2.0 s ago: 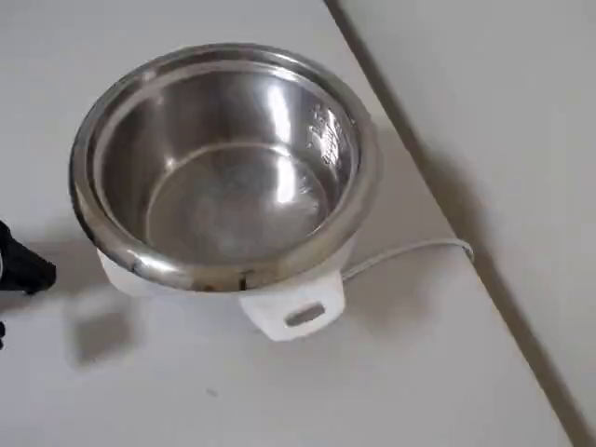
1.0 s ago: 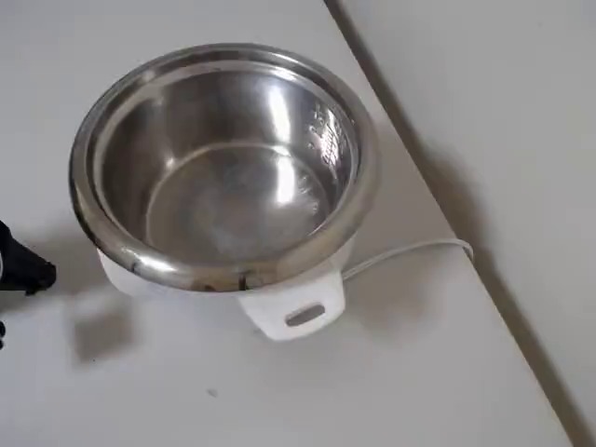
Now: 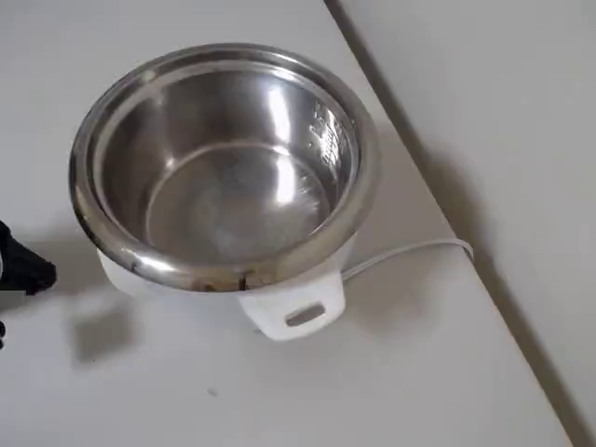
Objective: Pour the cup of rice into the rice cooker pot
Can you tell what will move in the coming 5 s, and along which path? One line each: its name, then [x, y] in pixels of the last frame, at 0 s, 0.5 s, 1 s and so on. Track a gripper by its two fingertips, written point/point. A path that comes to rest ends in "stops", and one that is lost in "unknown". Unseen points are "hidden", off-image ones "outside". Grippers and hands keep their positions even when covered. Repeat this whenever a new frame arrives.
clear plastic cup: hidden hidden hidden hidden hidden hidden hidden hidden hidden [93, 23] [128, 21]
black robot gripper: [50, 280]/[52, 270] [67, 248]/[45, 209] [84, 216]/[37, 147] [127, 211]/[78, 153] [141, 204]/[94, 156] [147, 197]/[105, 158] [150, 192]/[115, 161] [143, 152]/[103, 120] [134, 104]/[85, 68] [125, 56]/[67, 16] [146, 54]/[103, 6]

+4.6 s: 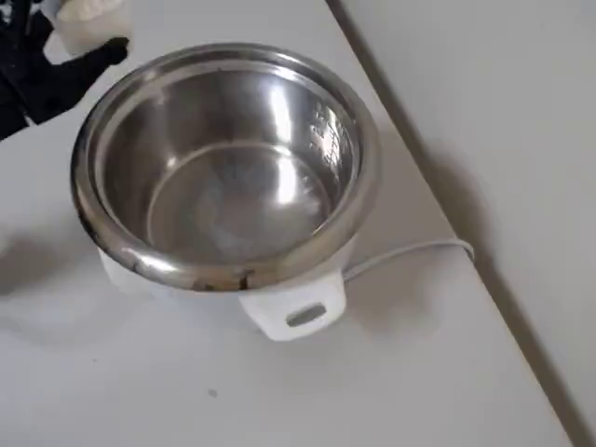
clear plastic cup: [93, 23] [136, 20] [180, 17] [205, 41] [222, 46] [225, 23] [225, 8] [222, 6] [220, 9] [223, 34] hidden
black robot gripper: [123, 47]/[63, 6] [152, 55]/[113, 6] [182, 64]/[162, 6] [197, 71]/[206, 4] [208, 63]/[232, 3] [211, 33]/[229, 1] [211, 13]/[226, 0] [206, 7]/[222, 0] [206, 7]/[224, 0] [219, 26]/[247, 2] [183, 24]/[193, 2]

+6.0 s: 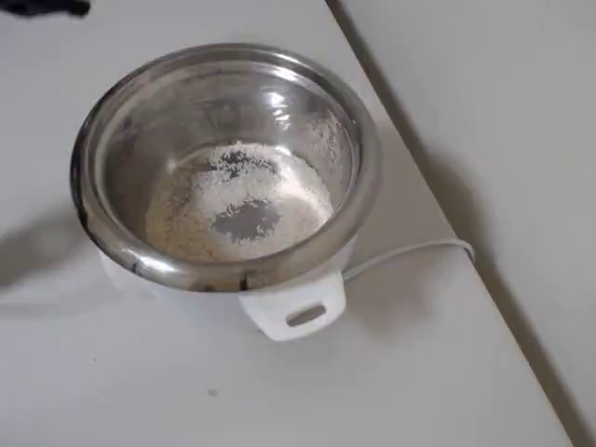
black robot gripper: [86, 8]/[48, 0] [106, 88]/[65, 43] [128, 123]/[89, 82] [151, 158]/[114, 121] [156, 169]/[118, 133] [154, 168]/[107, 121] [133, 132]/[69, 79] [99, 76]/[15, 23] [50, 143]/[12, 89] [24, 211]/[24, 164] [39, 237]/[40, 204]

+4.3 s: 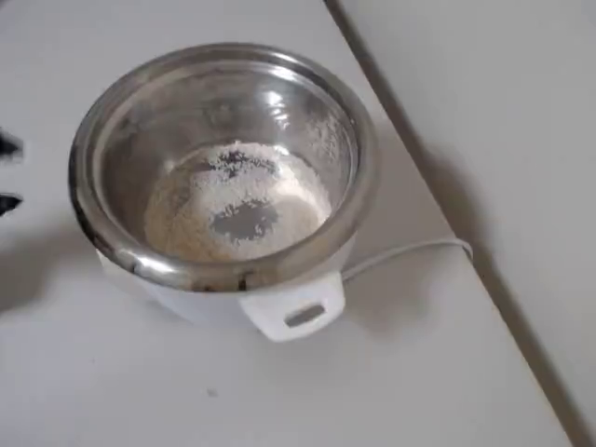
black robot gripper: [18, 201]/[18, 147] [33, 226]/[33, 188] [48, 252]/[49, 229] [61, 272]/[61, 262] stops

